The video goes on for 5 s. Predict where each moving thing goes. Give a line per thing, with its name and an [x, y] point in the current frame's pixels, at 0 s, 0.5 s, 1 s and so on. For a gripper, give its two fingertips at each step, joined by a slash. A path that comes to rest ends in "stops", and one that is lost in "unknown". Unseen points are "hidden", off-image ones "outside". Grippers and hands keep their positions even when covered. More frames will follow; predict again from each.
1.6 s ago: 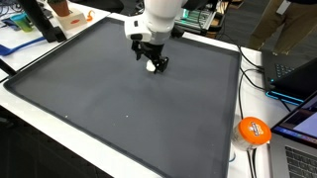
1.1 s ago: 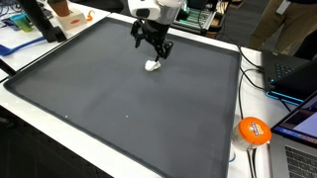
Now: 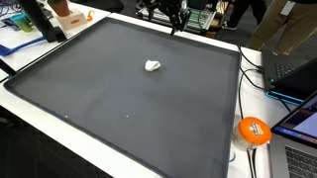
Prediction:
gripper: [150, 19]/[170, 34] [143, 31]/[166, 42] [140, 45]/[161, 56] [135, 44]/[153, 56] [140, 46]/[158, 54] [141, 45]/[158, 55] [139, 52]/[154, 63] [134, 58]/[149, 71] [134, 64]/[149, 78] [135, 64]/[150, 79] [137, 64]/[152, 77]

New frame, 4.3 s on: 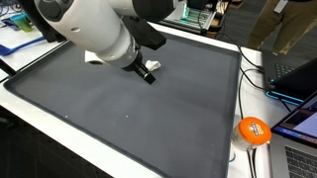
gripper: [135, 64]/[150, 79] [136, 64]/[151, 78] [138, 63]/[154, 75] [140, 60]/[157, 70] [141, 59]/[158, 69] [138, 55]/[155, 65] [136, 47]/[153, 56] [141, 44]/[157, 53] [141, 43]/[157, 52] [140, 50]/[154, 60] [142, 52]/[155, 61]

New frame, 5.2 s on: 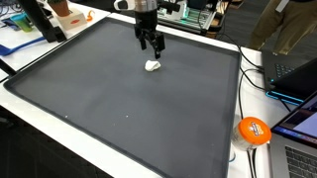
gripper: [144, 50]/[157, 58] [144, 49]/[157, 57] [145, 50]/[159, 57] [140, 43]/[155, 50] [140, 42]/[155, 49] [135, 41]/[151, 49] [147, 42]/[164, 50] [153, 43]/[169, 51] [154, 44]/[170, 52] [155, 45]/[171, 53] [156, 48]/[170, 56]

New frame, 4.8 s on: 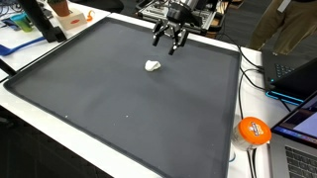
gripper: [156, 47]/[171, 55] [155, 49]/[170, 57] [158, 49]/[175, 57] [156, 48]/[172, 58] [153, 48]/[169, 59] [154, 51]/[171, 62] [155, 53]/[171, 64] [156, 53]/[172, 65] [156, 55]/[172, 65] [151, 48]/[169, 55] [143, 39]/[161, 41]

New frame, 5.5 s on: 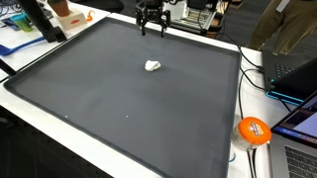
gripper: [145, 36]/[162, 37] [140, 30]/[159, 33] [135, 36]/[148, 45] [138, 35]/[151, 43] [142, 31]/[156, 38] outside [146, 2]/[164, 7] [155, 26]/[173, 27] [149, 46]/[163, 49] [147, 59]/[158, 64] [149, 64]/[152, 66]

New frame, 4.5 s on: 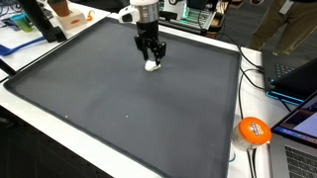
white putty lump: [153, 65] [152, 66] [140, 64] [135, 61] [139, 65] [141, 68] [137, 64] [141, 65] [143, 64] [142, 61] [141, 58]
gripper: [147, 60]/[158, 64] [149, 64]/[152, 66] [140, 63]/[141, 64] [129, 58]/[129, 59] [136, 63]/[137, 64] [132, 61]/[142, 68] [123, 52]/[137, 63] [127, 53]/[142, 65] [133, 57]/[149, 68] [132, 50]/[144, 61] [132, 46]/[142, 56]

